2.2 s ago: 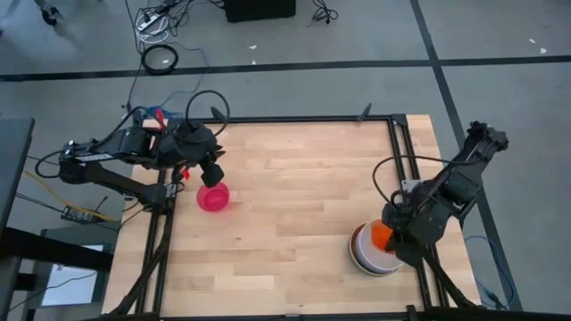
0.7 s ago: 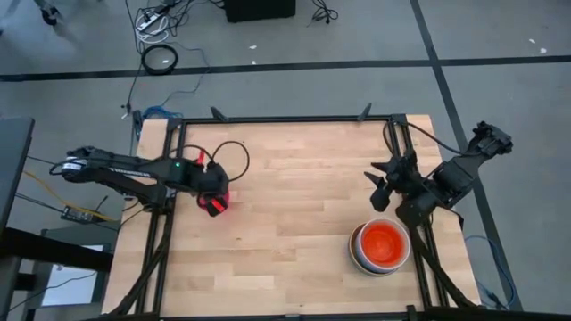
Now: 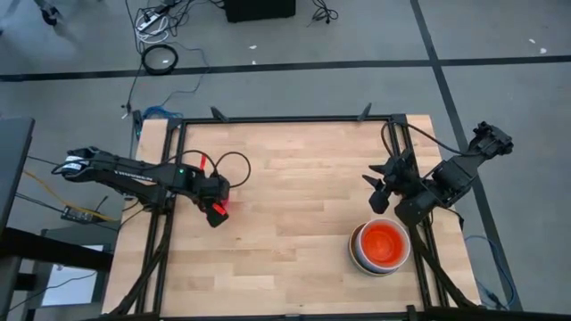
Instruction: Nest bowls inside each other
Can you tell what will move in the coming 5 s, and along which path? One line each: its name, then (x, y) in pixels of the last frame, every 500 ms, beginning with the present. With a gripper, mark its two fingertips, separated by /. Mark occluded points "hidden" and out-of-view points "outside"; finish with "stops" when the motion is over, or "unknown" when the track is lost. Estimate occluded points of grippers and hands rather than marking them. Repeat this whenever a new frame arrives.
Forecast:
small pink bowl: (212, 197) hidden hidden hidden (285, 181) (335, 198) (361, 218) (370, 222) (373, 226) (373, 231) (379, 238)
robot's left gripper: (218, 205)/(220, 210) (219, 206)/(222, 211) (219, 207)/(222, 212) (225, 210)/(225, 210) (285, 195)/(285, 195) (333, 220)/(333, 220) (353, 239)/(353, 239) (364, 239)/(364, 239) (365, 245)/(365, 245) stops
robot's right gripper: (364, 176)/(369, 168) (364, 178)/(369, 170) (363, 178)/(369, 170) (363, 178)/(369, 170) (365, 168)/(370, 161) (374, 147)/(382, 142) stops

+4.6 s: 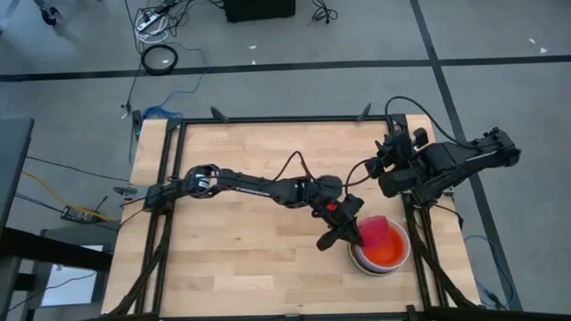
robot's left gripper: (365, 244)/(364, 246) (365, 246)/(364, 248) (352, 227)/(351, 229) (297, 200)/(295, 202) (223, 152)/(222, 156) (206, 156)/(205, 159) (203, 165)/(203, 168) (199, 170)/(199, 173) (200, 172)/(199, 175) (220, 180)/(220, 182) (223, 178)/(224, 180)
robot's right gripper: (376, 142)/(384, 137) (375, 143)/(383, 138) (375, 145)/(382, 140) (358, 161)/(363, 154) (339, 188)/(335, 177) (354, 150)/(350, 140) (370, 168)/(366, 159) (391, 176)/(386, 166) (406, 181)/(402, 171) (369, 193)/(365, 185) (361, 196)/(358, 188)

